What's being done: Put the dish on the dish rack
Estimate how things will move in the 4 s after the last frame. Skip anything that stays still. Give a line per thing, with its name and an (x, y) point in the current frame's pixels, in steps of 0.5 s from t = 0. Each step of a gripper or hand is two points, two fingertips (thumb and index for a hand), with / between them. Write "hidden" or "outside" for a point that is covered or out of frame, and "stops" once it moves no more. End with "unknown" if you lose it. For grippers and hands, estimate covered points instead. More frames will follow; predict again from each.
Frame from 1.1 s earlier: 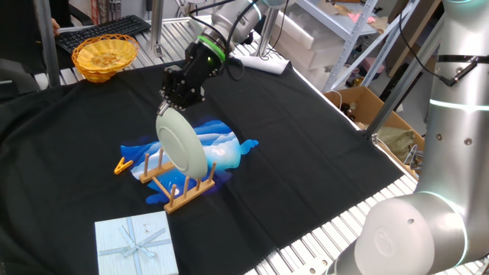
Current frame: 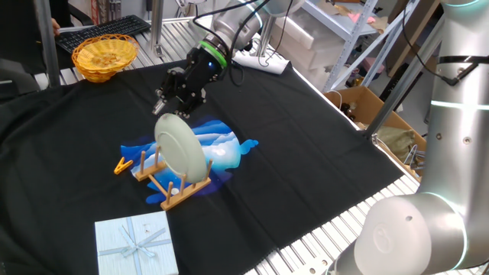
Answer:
human hand: (59, 27)/(58, 34) (59, 27)/(58, 34) (59, 27)/(58, 34) (59, 27)/(58, 34) (59, 27)/(58, 34) (59, 27)/(58, 34) (64, 24)/(68, 22) (93, 18)/(102, 13) (119, 15)/(129, 11)
gripper: (156, 117)/(163, 123) (155, 115)/(167, 123) (157, 114)/(170, 120) (160, 114)/(174, 119) (165, 113)/(179, 116) (174, 113)/(180, 113) (181, 112)/(181, 112) stops

